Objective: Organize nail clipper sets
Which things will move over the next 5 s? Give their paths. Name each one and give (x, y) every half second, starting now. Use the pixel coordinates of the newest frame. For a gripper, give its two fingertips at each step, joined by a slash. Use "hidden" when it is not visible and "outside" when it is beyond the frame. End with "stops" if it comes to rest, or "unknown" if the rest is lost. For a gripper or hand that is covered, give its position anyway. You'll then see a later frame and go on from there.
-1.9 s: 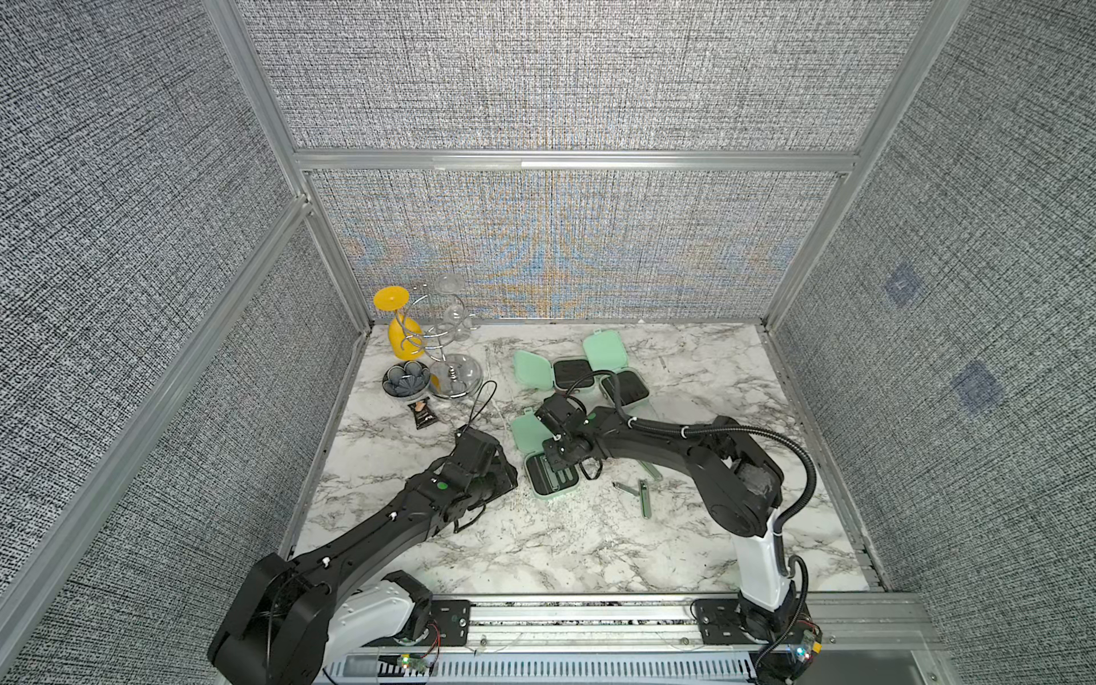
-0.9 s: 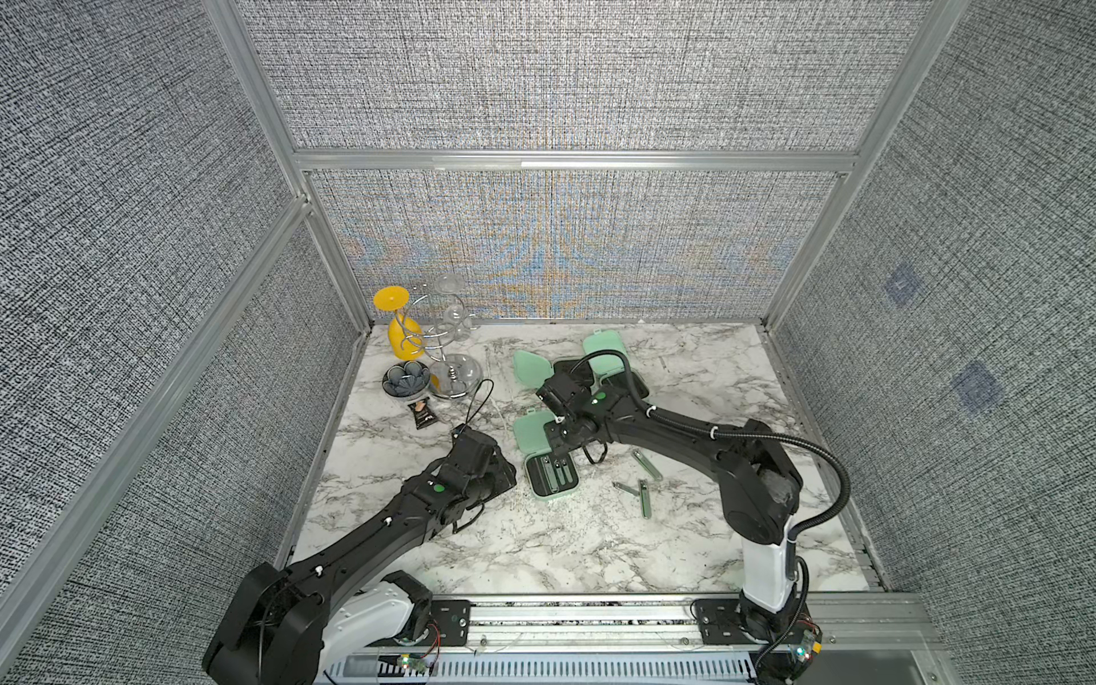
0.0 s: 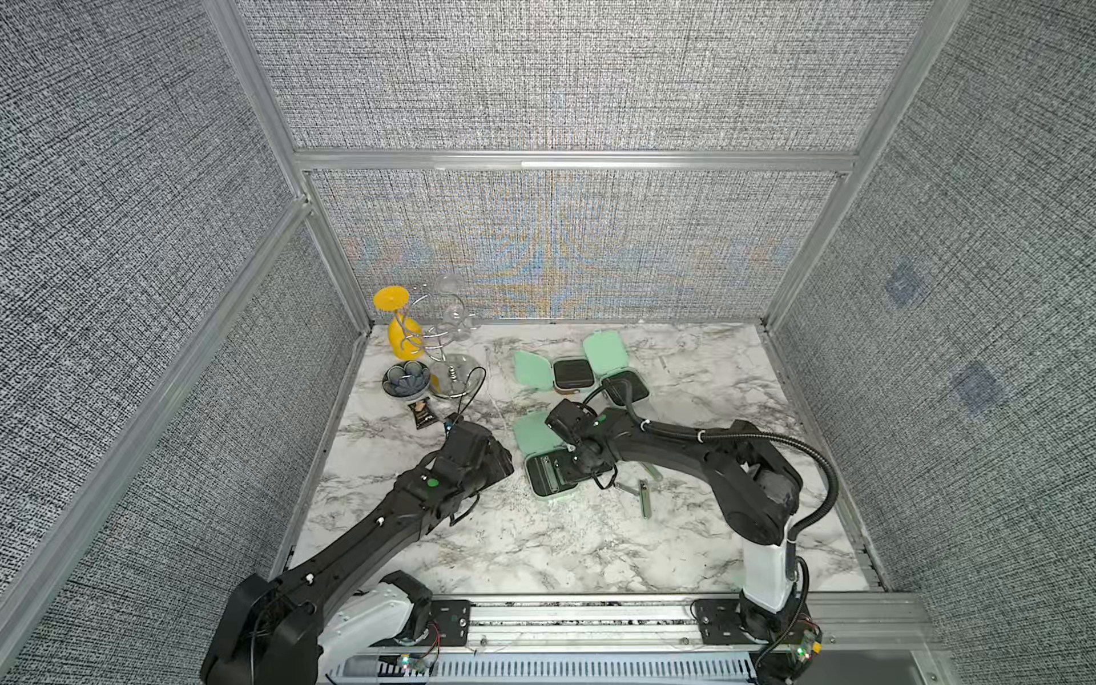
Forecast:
robot's left gripper: (483, 468)/(508, 455) (476, 470)/(502, 457) (459, 478)/(490, 464) (458, 467)/(483, 453) (458, 463)/(482, 448) (452, 467)/(476, 452) (450, 484)/(476, 467) (461, 492)/(482, 477) (470, 479)/(489, 463) stops
robot's right gripper: (571, 474)/(579, 472) (577, 472)/(578, 471) (571, 457)/(572, 456) (567, 436)/(580, 425) (570, 467)/(590, 470) (571, 471)/(575, 472) (581, 460)/(582, 460) stops

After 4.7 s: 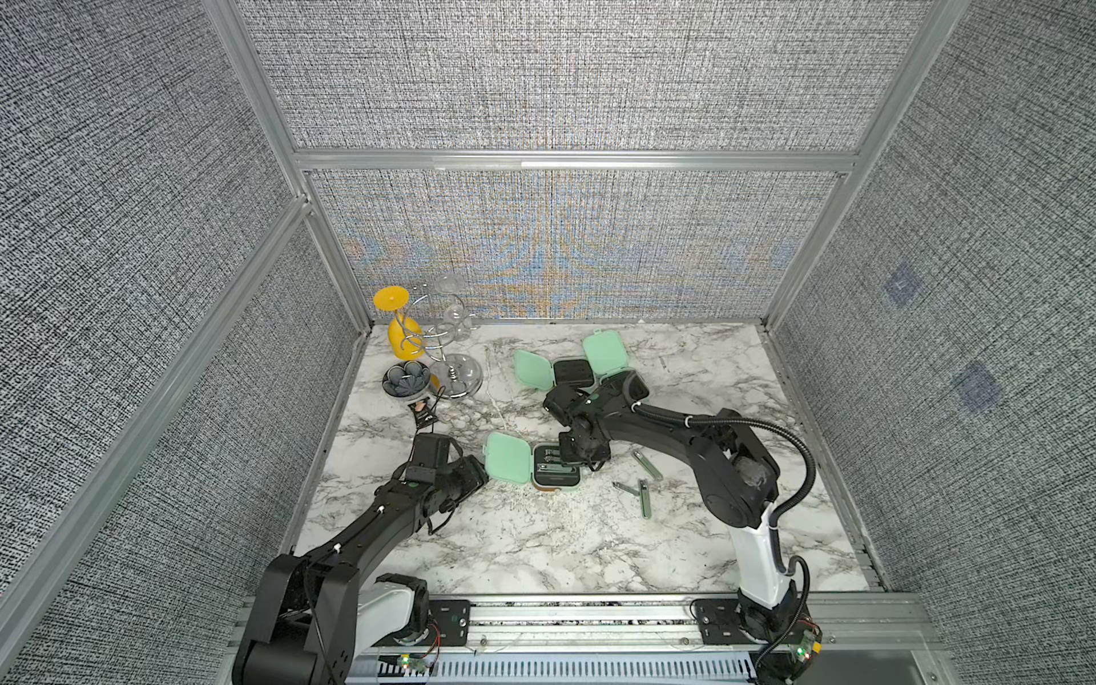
robot's left gripper: (468, 487)/(488, 471) (475, 477)/(495, 462) (487, 475)/(508, 462) (493, 475)/(516, 463) (499, 478)/(522, 468) (507, 476)/(530, 467) (501, 474)/(524, 465) (503, 467)/(527, 458) (515, 468)/(538, 460) (519, 473)/(544, 466) (518, 477)/(542, 471)
robot's right gripper: (578, 463)/(579, 463) (578, 463)/(579, 463) (574, 463)/(575, 463) (571, 462)/(572, 462) (572, 464)/(573, 464) (570, 465)/(578, 464) (567, 461)/(586, 459) (576, 459)/(598, 456) (594, 460)/(617, 458) (576, 465)/(598, 468) (572, 463)/(586, 465)

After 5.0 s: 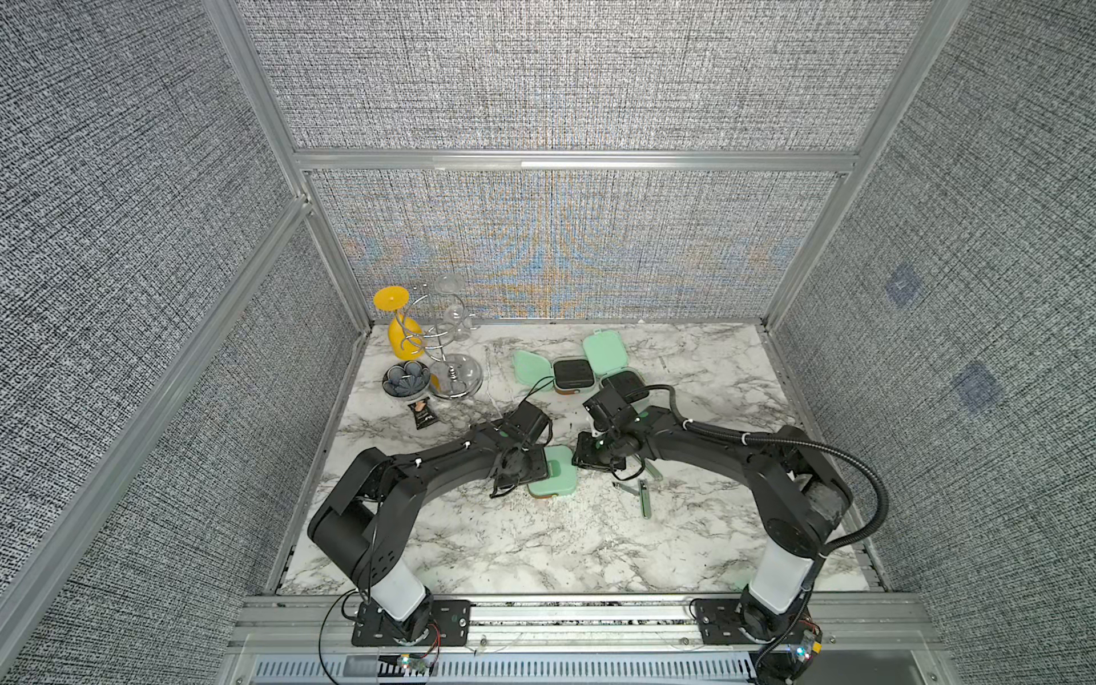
robot's left gripper: (518, 477)/(542, 471) (518, 476)/(543, 471) (518, 477)/(542, 472) (518, 478)/(542, 472) (518, 478)/(542, 472) (520, 477)/(543, 471) (520, 480)/(544, 474) (521, 480)/(544, 474) (520, 481)/(543, 475) (521, 475)/(544, 470) (502, 450)/(534, 445)

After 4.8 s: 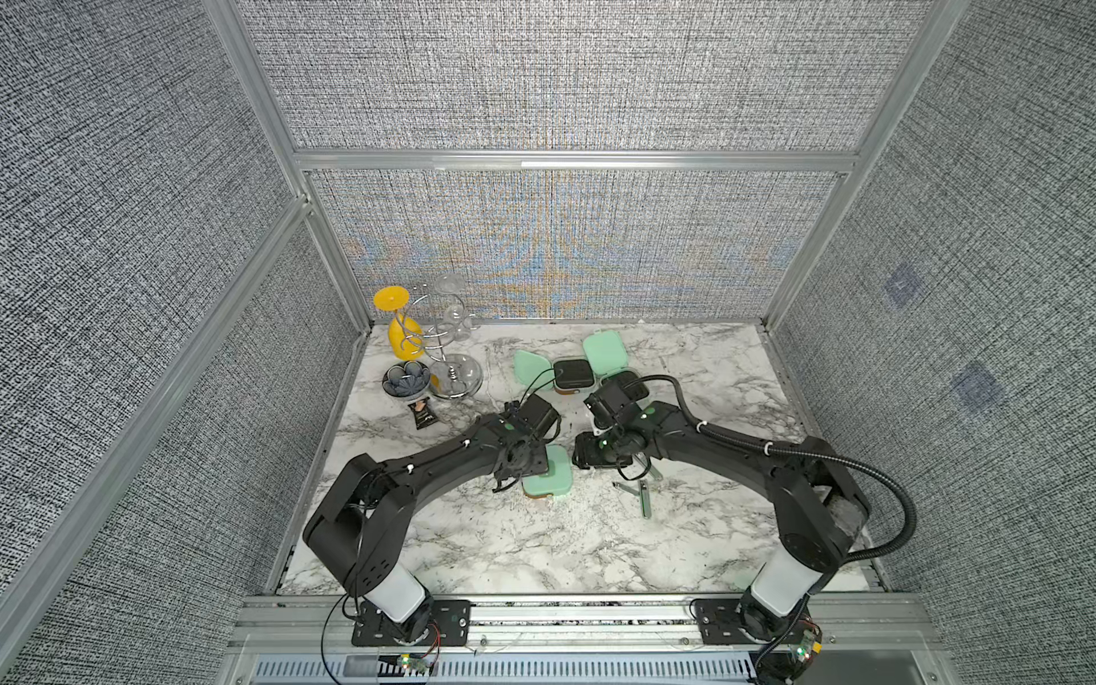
mint green manicure case: (546, 473) (543, 469) (531, 456) (520, 442) (519, 442) (519, 442) (519, 442) (518, 443) (517, 446) stops
mint green manicure case: (553, 372) (553, 372) (553, 372) (553, 372) (553, 372) (553, 372) (554, 373) (553, 396) (555, 418) (561, 435) (566, 444)
robot's left gripper: (512, 467)/(539, 462) (469, 446)/(505, 438) (452, 459)/(488, 449) (456, 461)/(492, 451) (466, 459)/(500, 450) (470, 460)/(503, 451) (469, 462)/(501, 453) (467, 464)/(499, 455) (469, 468)/(501, 460) (487, 487)/(516, 481) (529, 500)/(551, 495)
robot's right gripper: (572, 461)/(595, 461) (568, 499)/(591, 479) (533, 481)/(554, 462) (535, 438)/(559, 422) (560, 377)/(580, 371) (564, 387)/(582, 384) (563, 392)/(579, 390) (554, 423)/(572, 420) (548, 463)/(568, 463) (557, 471)/(580, 475) (592, 434)/(617, 437)

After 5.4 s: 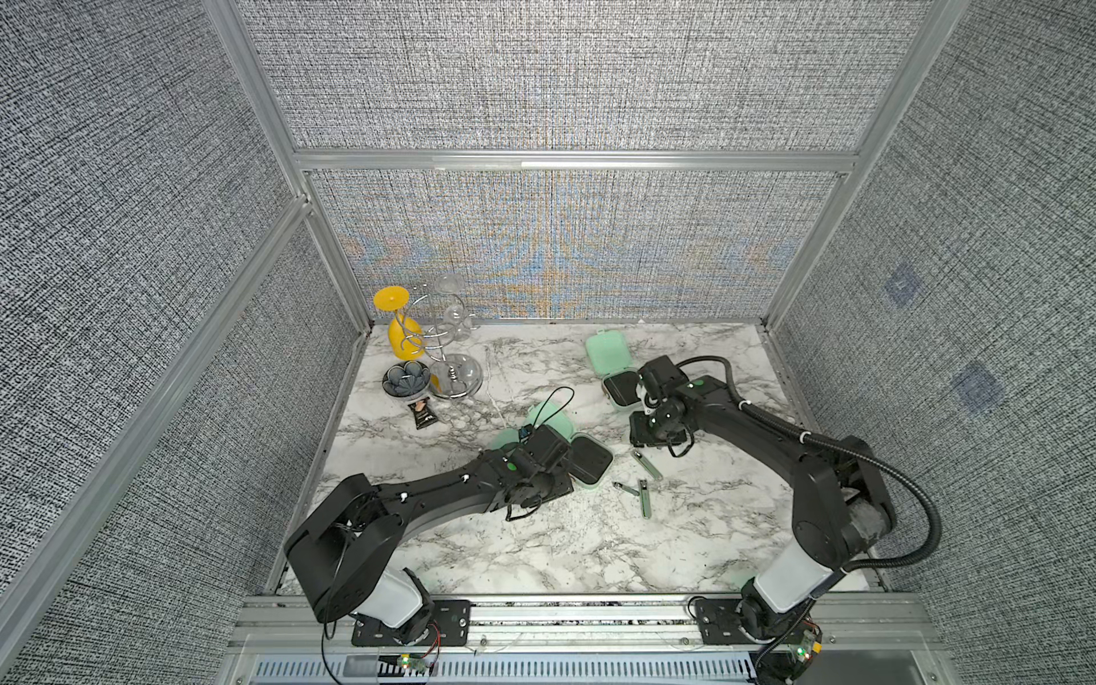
green nail clipper: (647, 464) (647, 464) (647, 464) (647, 464) (647, 464) (647, 464) (649, 464) (647, 462) (616, 463) (582, 466) (576, 467)
robot's left gripper: (549, 489)/(570, 481) (563, 482)/(582, 472) (544, 489)/(561, 479) (533, 489)/(551, 478) (526, 487)/(544, 477) (525, 485)/(543, 475) (524, 486)/(542, 477) (524, 487)/(542, 477) (519, 485)/(537, 475) stops
robot's right gripper: (631, 440)/(652, 440) (633, 463)/(655, 460) (597, 446)/(614, 441) (587, 467)/(605, 465) (610, 455)/(633, 454) (636, 463)/(659, 455) (638, 463)/(653, 458) (645, 461)/(647, 461) (613, 457)/(617, 455) (573, 453)/(577, 452) (570, 461)/(574, 459)

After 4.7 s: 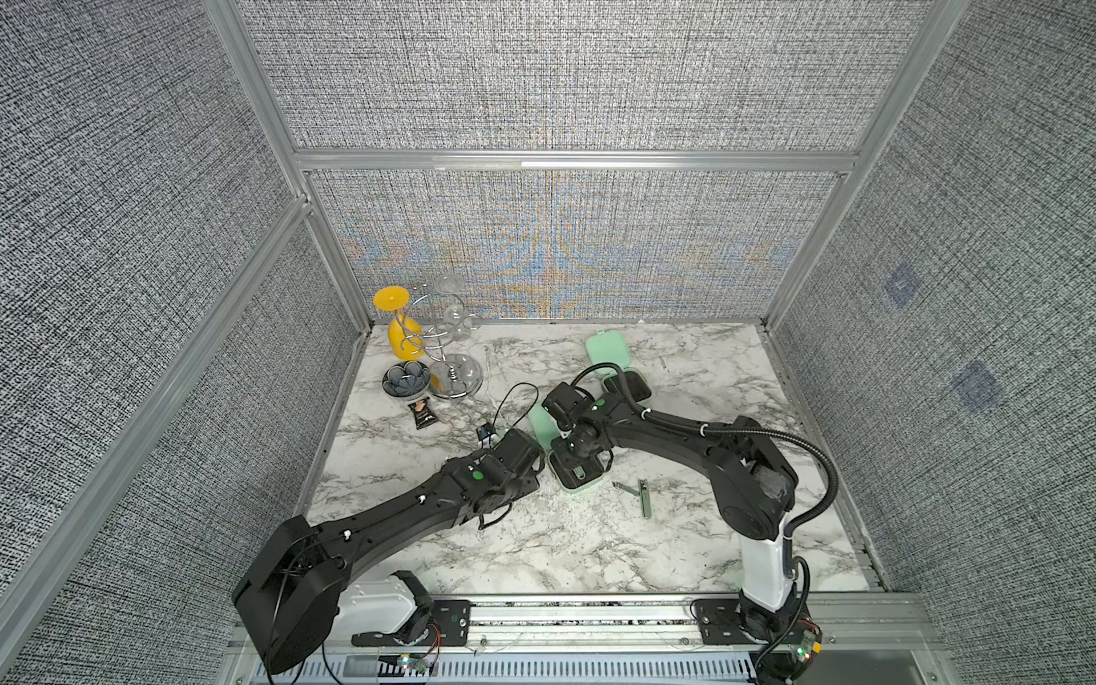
robot's right gripper: (568, 457)/(572, 455) (570, 460)/(575, 457) (570, 461)/(574, 459) (569, 462)/(573, 460) (569, 463)/(573, 462) (565, 466)/(579, 460) (565, 457)/(571, 454) (562, 452)/(566, 451) (564, 455)/(568, 454) (564, 458)/(568, 457) (577, 432)/(587, 429)

